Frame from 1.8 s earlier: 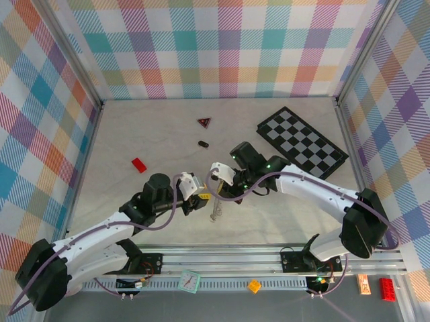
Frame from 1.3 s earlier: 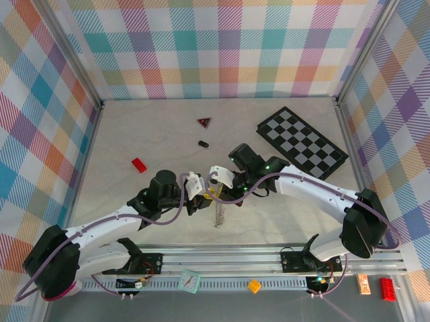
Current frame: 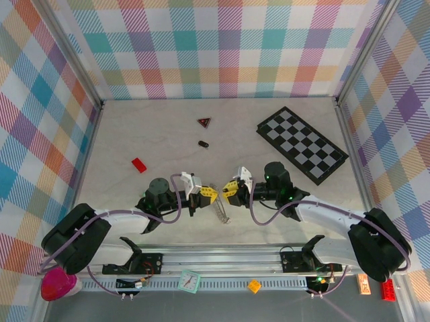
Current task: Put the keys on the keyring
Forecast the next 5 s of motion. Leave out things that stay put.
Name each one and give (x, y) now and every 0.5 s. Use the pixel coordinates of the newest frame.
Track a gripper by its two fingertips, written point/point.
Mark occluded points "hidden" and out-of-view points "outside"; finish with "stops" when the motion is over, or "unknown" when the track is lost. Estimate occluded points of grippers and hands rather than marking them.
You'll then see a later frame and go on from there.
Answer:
large metal keyring with small rings: (219, 204) (218, 203) (218, 203) (219, 203) (218, 204) (218, 204) (218, 205) (217, 205) (210, 203) (210, 204) (214, 204)

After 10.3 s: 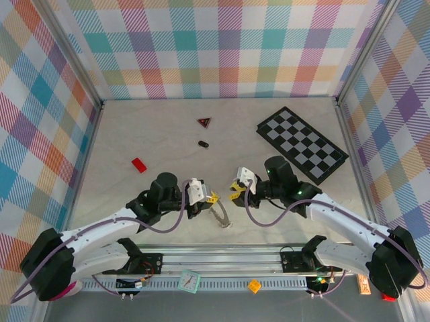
large metal keyring with small rings: (218, 210) (218, 205) (212, 199) (206, 192) (177, 173) (148, 165) (143, 164) (144, 164) (144, 164) (163, 170) (183, 175)
robot's left gripper: (217, 199)/(217, 199) (215, 196)/(215, 196) (215, 197)/(215, 197) (206, 186)/(206, 186) (169, 159)/(169, 159) (132, 152)/(132, 152) (127, 149)/(127, 149) (128, 150)/(128, 150) (130, 150)/(130, 150) (148, 153)/(148, 153) (176, 160)/(176, 160)
robot's right gripper: (229, 198)/(230, 190) (222, 200)/(223, 193) (219, 200)/(220, 194) (225, 190)/(227, 182) (205, 203)/(207, 197) (168, 211)/(168, 203) (152, 207)/(152, 199) (150, 205)/(150, 200) (156, 206)/(156, 206) (189, 218)/(189, 218) (216, 218)/(216, 218)

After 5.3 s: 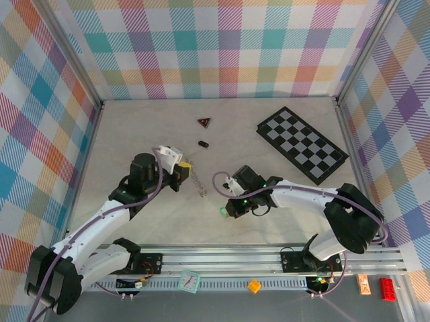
large metal keyring with small rings: (195, 178) (203, 186) (206, 188) stops
robot's left gripper: (190, 166)/(190, 166) (201, 175)/(201, 175) (204, 181)/(204, 181) stops

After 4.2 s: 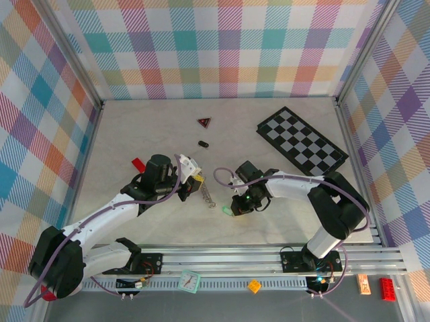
large metal keyring with small rings: (206, 188) (206, 188) (206, 188) (206, 189) (207, 190) (210, 193) stops
key with green tag: (228, 211) (228, 212) (228, 213) (231, 204) (232, 193) (223, 187) (218, 186) stops
robot's left gripper: (203, 181)/(203, 181) (203, 181)/(203, 181) (203, 181)/(203, 181) (203, 180)/(203, 180) (205, 180)/(205, 180) (209, 183)/(209, 183) stops
robot's right gripper: (234, 214)/(235, 214) (234, 215)/(236, 215) (234, 215)/(234, 215) (234, 207)/(234, 207) (234, 186)/(234, 186) (224, 184)/(224, 184) (217, 184)/(217, 184) stops

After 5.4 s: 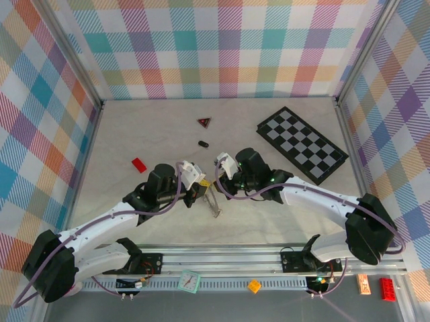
key with green tag: hidden hidden hidden (227, 195) (235, 207) stops
robot's left gripper: (209, 185)/(209, 185) (209, 185)/(209, 185) (209, 185)/(209, 185) (209, 185)/(209, 185) (209, 185)/(209, 185) (210, 186)/(210, 186) (210, 186)/(210, 186) (210, 187)/(210, 187) (205, 184)/(209, 190) (206, 192)/(209, 198) (210, 194)/(211, 199)
robot's right gripper: (214, 183)/(214, 183) (214, 184)/(214, 184) (216, 184)/(216, 184) (230, 194)/(230, 194) (230, 197)/(237, 193) (219, 197)/(221, 190) (213, 192)/(214, 186) (211, 190)/(212, 189) (212, 190)/(212, 190) (215, 191)/(215, 190) (214, 193)/(214, 193)

